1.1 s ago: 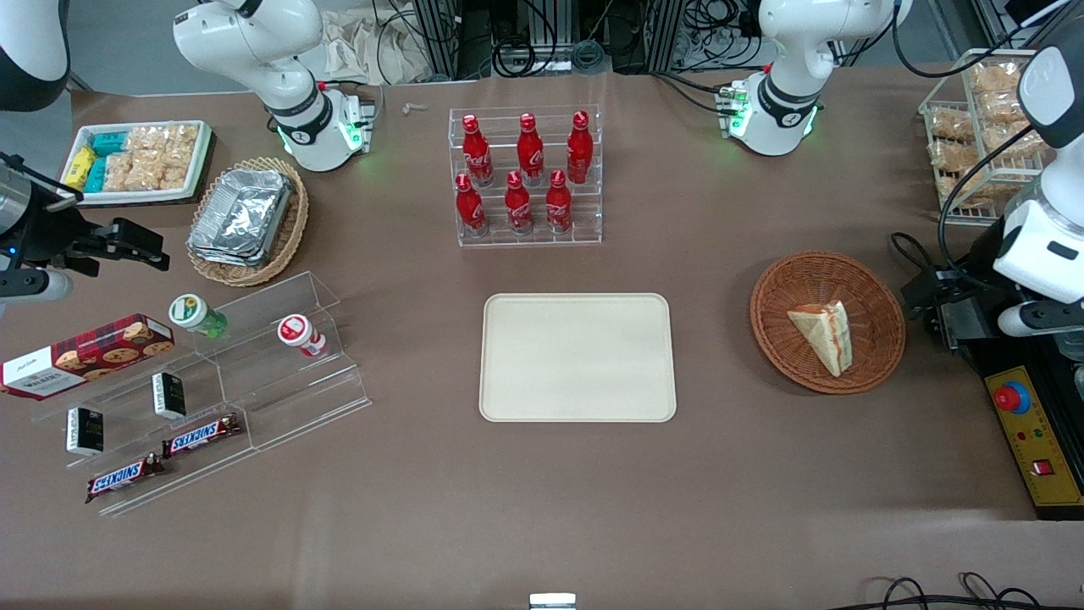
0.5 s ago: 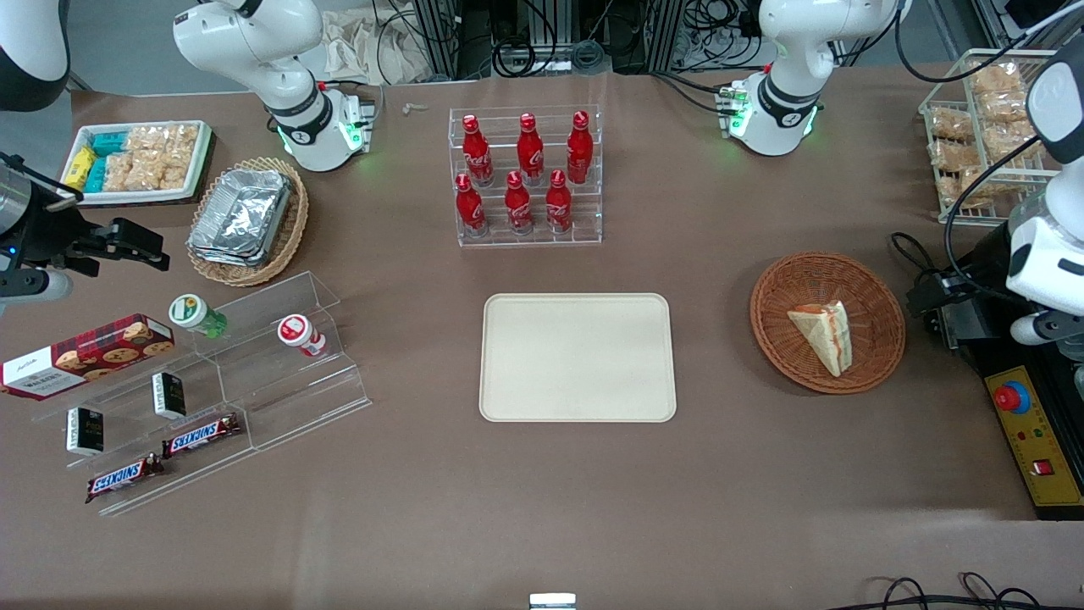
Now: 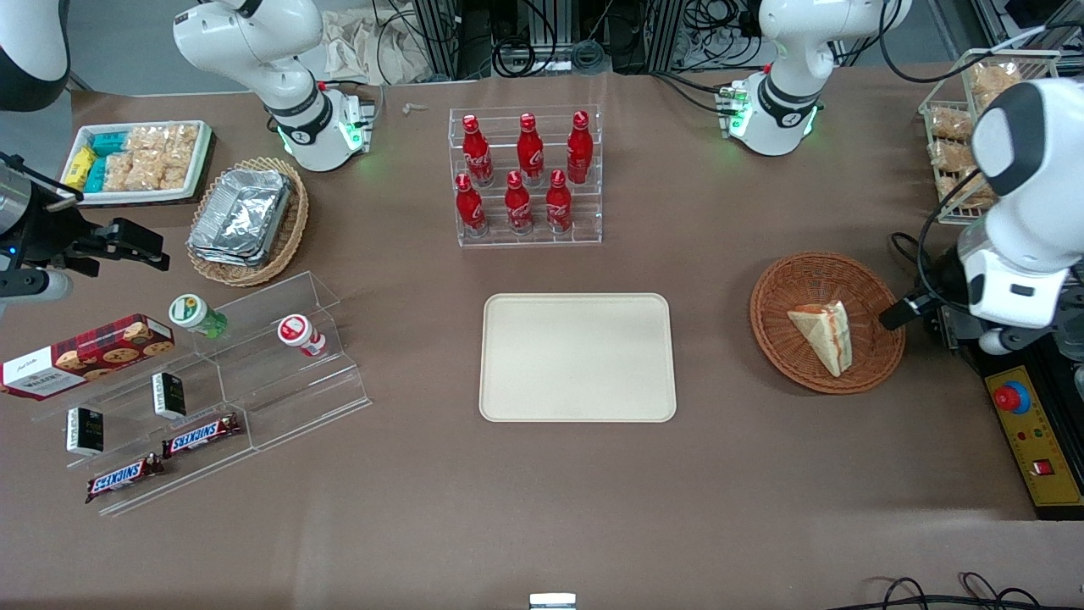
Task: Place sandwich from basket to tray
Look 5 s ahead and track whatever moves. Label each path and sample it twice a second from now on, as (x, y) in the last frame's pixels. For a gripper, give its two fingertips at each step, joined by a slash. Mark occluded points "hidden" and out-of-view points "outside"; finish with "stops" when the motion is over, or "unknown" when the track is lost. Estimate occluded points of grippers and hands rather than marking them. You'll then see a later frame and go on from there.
wrapped triangular sandwich: (825, 334) (825, 334) (825, 334) (825, 334) (825, 334) (835, 327) (860, 308) (886, 289) (833, 271) (704, 299) (650, 330)
gripper: (886, 326)/(932, 298) (858, 313)/(901, 290) (830, 327)/(871, 308) (807, 332)/(846, 316) (807, 331)/(846, 317) (811, 332)/(832, 325) (829, 326)/(839, 323) (876, 284)/(888, 281) (819, 255)/(834, 254) (689, 277)/(703, 277) (641, 306)/(653, 308)

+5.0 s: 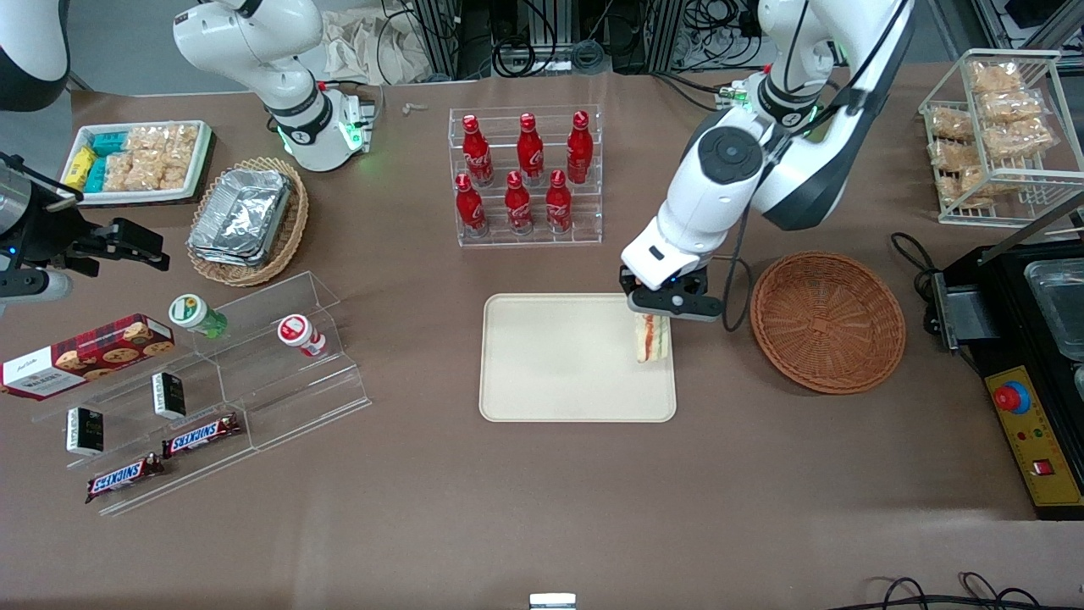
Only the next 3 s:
wrapped triangular sandwich: (650, 330) (642, 351) (644, 359) (648, 362) stops
gripper: (641, 306)/(653, 308) (634, 332)/(644, 334) (644, 349)/(654, 352) (635, 348)/(662, 352) (640, 344)/(687, 348) (699, 328)/(757, 322) (813, 320)/(880, 315)

